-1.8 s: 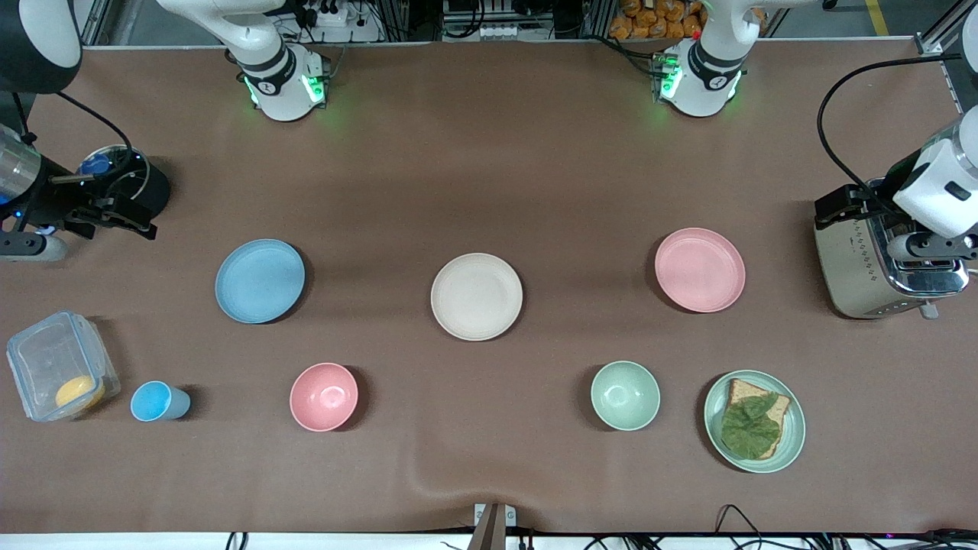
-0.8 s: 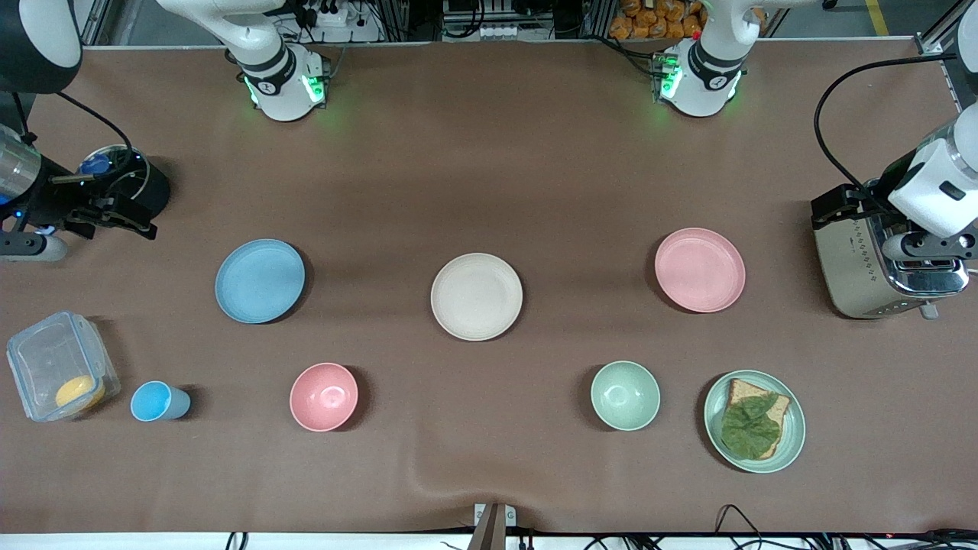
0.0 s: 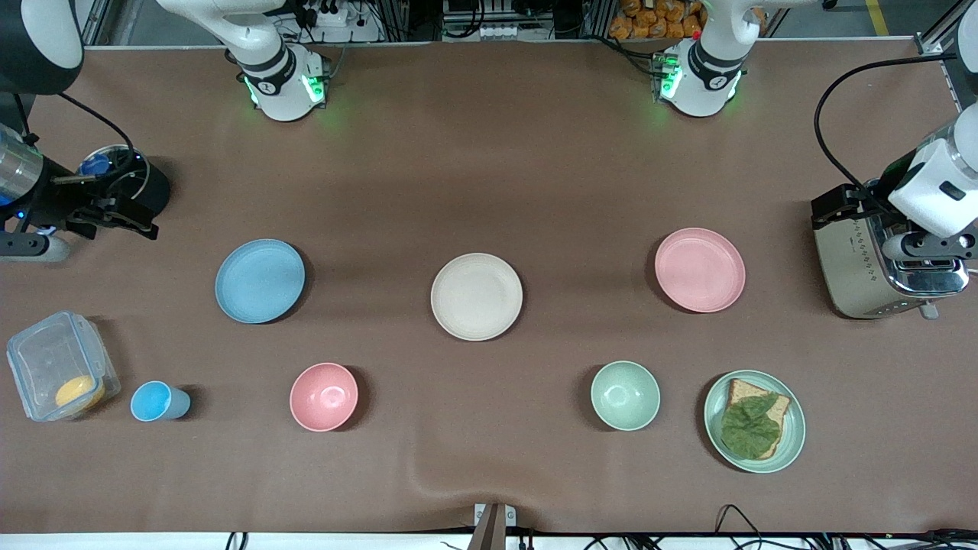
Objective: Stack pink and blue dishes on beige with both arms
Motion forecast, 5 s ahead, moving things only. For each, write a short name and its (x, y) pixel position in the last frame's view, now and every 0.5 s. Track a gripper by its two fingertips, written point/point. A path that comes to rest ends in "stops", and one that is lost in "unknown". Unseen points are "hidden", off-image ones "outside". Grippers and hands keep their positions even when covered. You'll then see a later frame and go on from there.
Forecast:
blue plate: (260, 281) (260, 281) (260, 281) (260, 281) (260, 281) (260, 282) (261, 284) (262, 285) (249, 285) (215, 270) (193, 255)
pink plate: (700, 270) (700, 270) (700, 270) (700, 270) (700, 270) (700, 270) (700, 270) (700, 270) (697, 276) (693, 281) (674, 286)
robot's left gripper: (816, 224)/(879, 223) (805, 245)/(863, 242) (785, 270)/(832, 268) (757, 273)/(795, 275) (757, 281)/(790, 284) (745, 282)/(776, 284) (728, 279)/(759, 283) (724, 279)/(747, 283) (730, 281)/(737, 282) (733, 283)/(734, 283) (720, 288)/(722, 288)
robot's right gripper: (98, 234)/(154, 234) (106, 232)/(163, 231) (143, 244)/(195, 242) (188, 288)/(232, 288) (184, 301)/(223, 299) (208, 297)/(230, 294) (216, 294)/(228, 291) (222, 291)/(223, 291) (208, 292)/(209, 292) (165, 284)/(166, 284) (138, 266)/(139, 266)

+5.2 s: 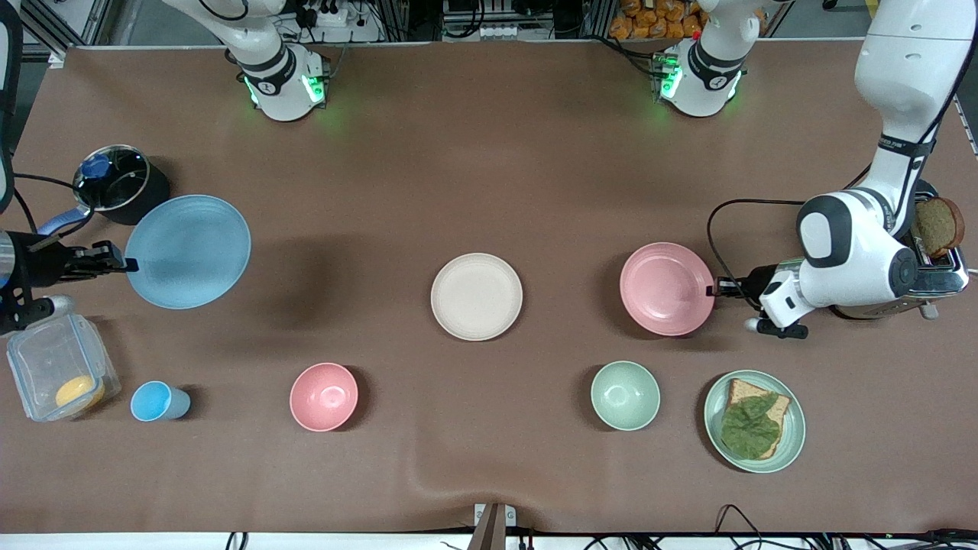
pink plate: (666, 289) (624, 286) (582, 282) (544, 280) (510, 279) (476, 278) (482, 284) stops
robot's left gripper: (709, 292)/(710, 292) (670, 290)/(672, 290) (628, 284)/(630, 284) (583, 277)/(584, 277) (541, 276)/(543, 276) (516, 270)/(518, 270) (523, 277)/(524, 277) stops

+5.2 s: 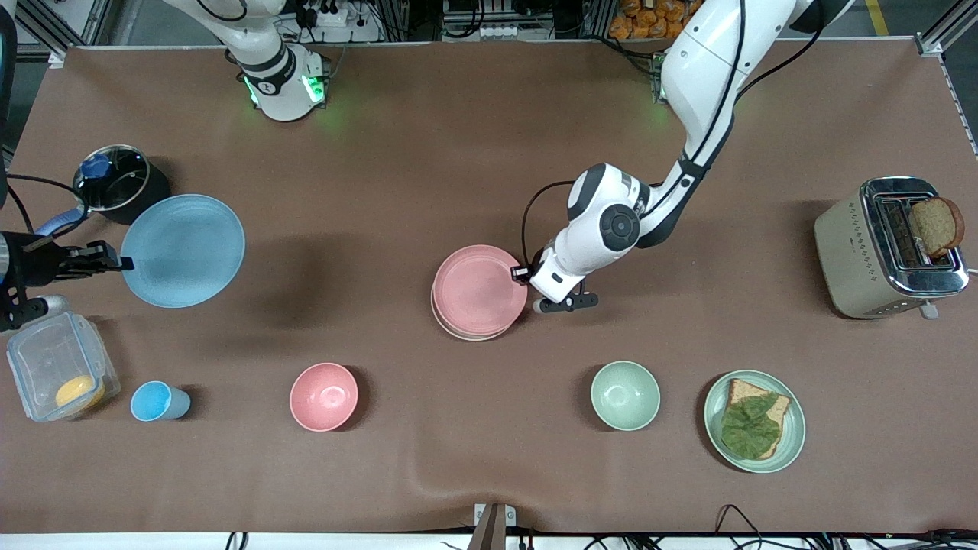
blue plate: (182, 251) (182, 251) (190, 253) (199, 256) (271, 278) (359, 290) (426, 295) (453, 292) (467, 286) (471, 289) (474, 292)
robot's left gripper: (520, 281)/(522, 281) (517, 283)/(520, 283) (515, 285)/(525, 284) (514, 288)/(541, 283) (569, 303)/(609, 298) (670, 324)/(713, 317) (733, 303)/(779, 294) (768, 276)/(822, 267) (772, 244)/(831, 238) (807, 228)/(865, 224) (812, 219)/(872, 215)
robot's right gripper: (131, 264)/(132, 264) (131, 264)/(132, 264) (131, 264)/(132, 264) (139, 267)/(140, 266) (221, 291)/(223, 290) (316, 301)/(318, 300) (385, 301)/(386, 300) (409, 298)/(410, 297) (426, 295)/(428, 295) (401, 320)/(431, 312) (270, 330)/(321, 322)

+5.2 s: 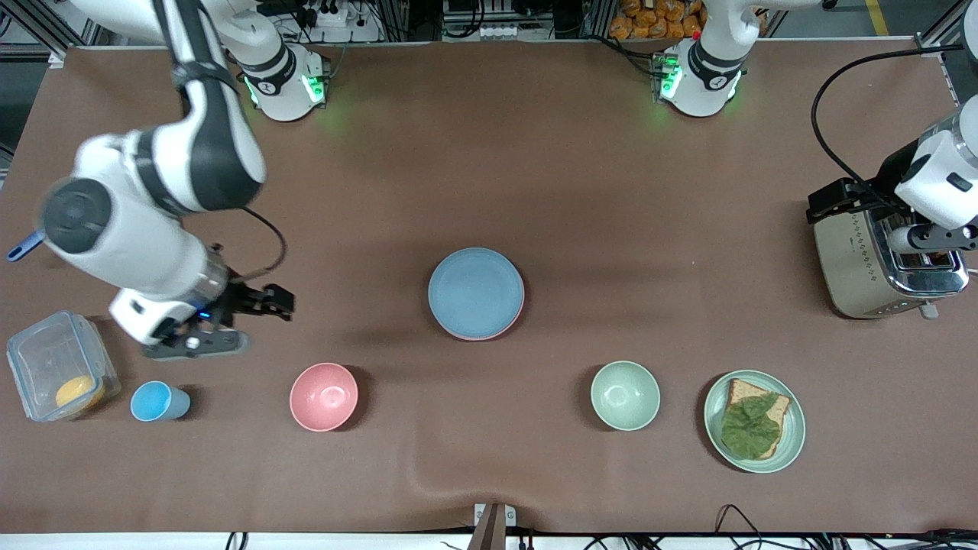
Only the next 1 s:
robot's right gripper: (231, 320)/(284, 314) (113, 262)/(171, 259) (117, 249)/(173, 245)

